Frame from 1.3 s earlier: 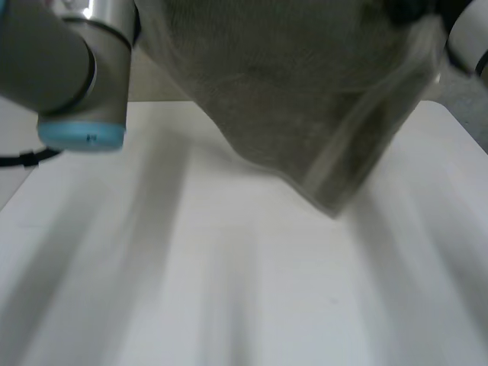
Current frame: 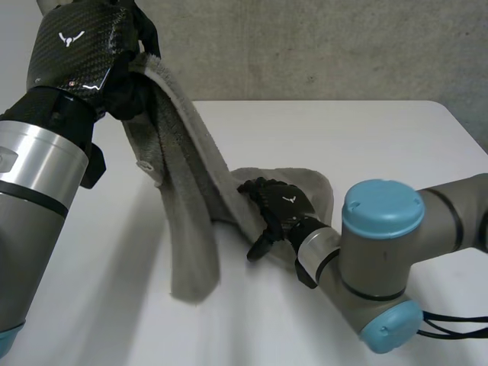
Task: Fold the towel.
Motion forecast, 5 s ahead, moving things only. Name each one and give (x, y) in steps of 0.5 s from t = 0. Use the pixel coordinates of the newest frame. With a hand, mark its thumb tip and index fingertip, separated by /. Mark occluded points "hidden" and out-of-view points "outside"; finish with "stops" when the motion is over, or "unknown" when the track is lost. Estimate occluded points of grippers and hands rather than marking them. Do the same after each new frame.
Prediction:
gray towel: (210, 183) (204, 185) (199, 184) (210, 181) (256, 140) (254, 93) (241, 181) (244, 182) (250, 187) (260, 202) (271, 217)
left robot hand: (146, 88)/(154, 63) (131, 104)/(140, 75) (116, 114)/(127, 84) (116, 125)/(126, 100) (143, 185)/(148, 162) outside (132, 206)/(137, 186) (128, 208)/(137, 187) (122, 210)/(132, 184) (123, 200)/(136, 174) (124, 191)/(139, 164)
right robot hand: (251, 257)/(239, 189) (282, 247)/(269, 204) (319, 213)/(305, 192) (372, 127)/(359, 112) (390, 186)/(371, 172) outside (361, 219)/(342, 197) (375, 224)/(359, 202) (385, 216)/(370, 195) (398, 203)/(378, 186) (410, 191)/(387, 177)

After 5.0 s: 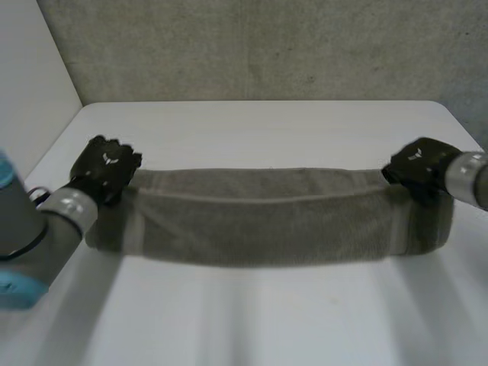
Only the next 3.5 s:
gray towel: (271, 217) (266, 196) (263, 197) (287, 200) (314, 204) (294, 207) (274, 209) (258, 211)
left robot hand: (124, 191)/(139, 164) (131, 175)/(150, 128) (139, 200)/(151, 131) (146, 210)/(148, 135) (148, 208)/(150, 131) (161, 198)/(165, 119) (174, 188)/(180, 107) (185, 180)/(192, 97)
right robot hand: (410, 191)/(387, 177) (395, 176)/(371, 133) (395, 214)/(372, 166) (433, 215)/(415, 178) (468, 194)/(454, 166) (400, 194)/(385, 166) (333, 194)/(316, 166) (278, 194)/(260, 166)

